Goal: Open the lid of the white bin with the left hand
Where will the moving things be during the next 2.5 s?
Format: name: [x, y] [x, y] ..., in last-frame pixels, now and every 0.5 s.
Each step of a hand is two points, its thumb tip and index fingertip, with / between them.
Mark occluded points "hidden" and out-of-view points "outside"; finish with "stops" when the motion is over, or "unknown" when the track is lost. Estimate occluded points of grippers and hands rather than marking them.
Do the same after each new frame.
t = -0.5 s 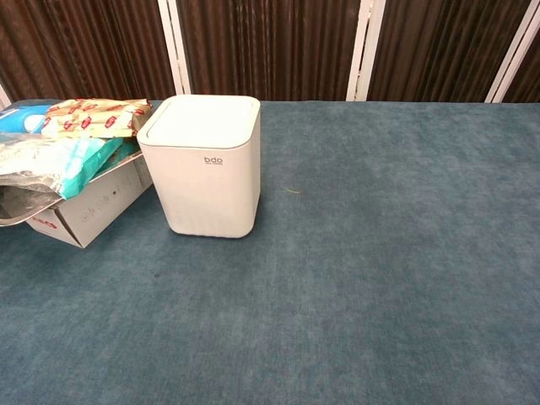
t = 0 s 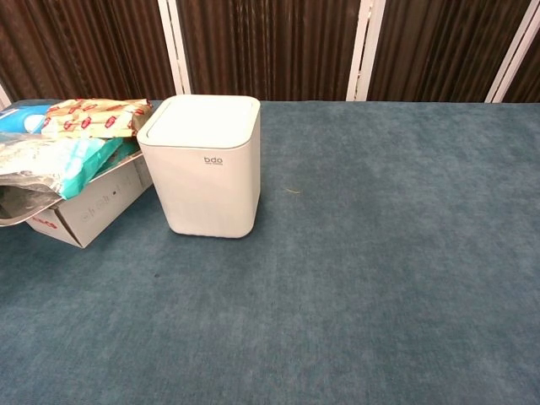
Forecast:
white bin lid: [202, 121] [202, 121] [202, 121] [202, 121] [203, 117] [208, 79]
left robot hand: outside [72, 184]/[106, 111] [157, 182]/[186, 119] [178, 199]/[208, 131] [159, 201]/[193, 129] [53, 177]/[100, 95]

